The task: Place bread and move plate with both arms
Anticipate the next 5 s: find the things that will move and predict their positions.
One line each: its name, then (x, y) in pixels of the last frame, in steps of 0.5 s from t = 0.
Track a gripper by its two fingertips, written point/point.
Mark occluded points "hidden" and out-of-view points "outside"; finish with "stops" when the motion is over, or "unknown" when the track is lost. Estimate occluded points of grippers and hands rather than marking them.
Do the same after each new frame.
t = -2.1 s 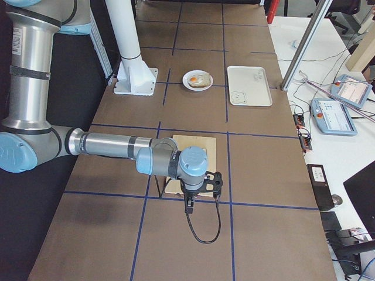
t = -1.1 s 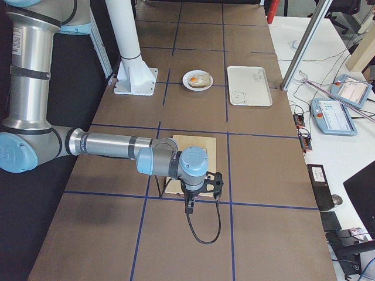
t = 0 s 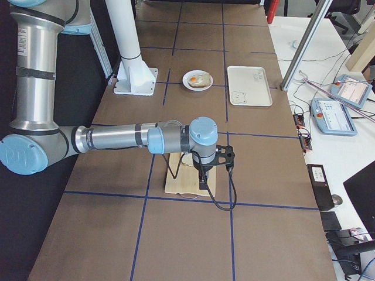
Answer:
plain bread slice: (195, 160) (195, 160) (195, 160) (195, 160) (195, 160) (195, 160) (195, 160) (195, 160) (195, 156) (196, 150) hidden
robot's right gripper: (204, 163)/(204, 183) (199, 154)/(197, 173) (193, 157)/(191, 174) (193, 155)/(192, 171) (194, 156)/(193, 172) (194, 159)/(192, 174) (194, 163)/(193, 171) (193, 165)/(193, 168) (193, 161)/(193, 162) (195, 149)/(195, 150) (202, 131)/(202, 132)

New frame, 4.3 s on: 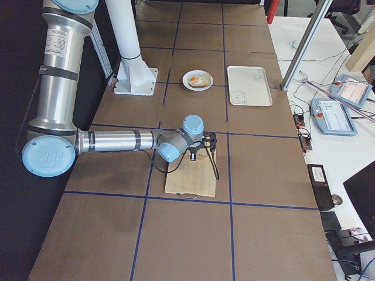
plain bread slice: (196, 150) hidden hidden hidden (200, 80) (200, 79) stops
robot's left gripper: outside outside outside outside outside outside outside outside outside outside (214, 3)/(214, 7)
robot's right gripper: (194, 154)/(194, 155) (200, 138)/(200, 138) (206, 120)/(206, 121) (214, 91)/(214, 91) (201, 73)/(201, 74) (193, 72)/(193, 72) (197, 76)/(197, 76) (200, 79)/(200, 79) (201, 77)/(201, 81) (205, 72)/(205, 84) (219, 80)/(219, 95)

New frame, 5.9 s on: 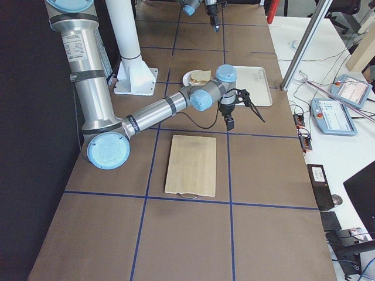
plain bread slice: (200, 76) (200, 76) (200, 76) (200, 76) (200, 76) (200, 76) (201, 76) (201, 77) (211, 74) (224, 71) (237, 67)
white plate with egg toast: (197, 80) (197, 80) (197, 80) (197, 80) (197, 80) (197, 80) (198, 80) (198, 81) (208, 78) (220, 75) (233, 72)
robot's left gripper: (216, 31)/(218, 32) (213, 42)/(216, 41) (205, 55)/(207, 54) (201, 66)/(203, 65) (199, 71)/(200, 70) (197, 75)/(198, 74) (195, 76)/(196, 76) (195, 76)/(195, 76) (200, 71)/(200, 71) (210, 67)/(210, 67) (223, 67)/(223, 66)
robot's right gripper: (224, 116)/(229, 129) (219, 124)/(225, 139) (217, 128)/(222, 145) (216, 130)/(221, 147) (216, 132)/(221, 149) (216, 132)/(221, 149) (216, 133)/(220, 150) (216, 134)/(220, 151) (214, 139)/(218, 156) (212, 145)/(215, 163) (205, 161)/(208, 181)

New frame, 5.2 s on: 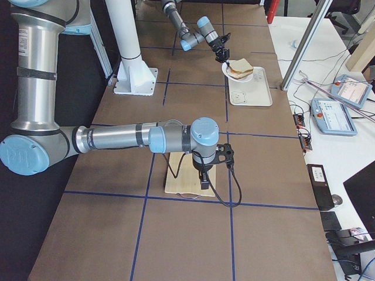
plain bread slice: (241, 66) (247, 72) (252, 76) stops
white plate with egg toast: (237, 71) (245, 77) (250, 81) stops
robot's left gripper: (228, 67)/(229, 67) (238, 73)/(238, 73) (240, 77)/(241, 77) (237, 74)/(245, 72) (232, 57)/(240, 57) (227, 39)/(231, 44) (224, 23)/(225, 29) (221, 8)/(220, 14) outside/(215, 2) outside outside/(209, 0)
robot's right gripper: (202, 165)/(204, 185) (197, 169)/(199, 189) (198, 169)/(199, 189) (199, 168)/(200, 189) (199, 169)/(200, 189) (198, 169)/(200, 190) (192, 175)/(192, 196) (189, 177)/(188, 198) (191, 176)/(190, 197) stops

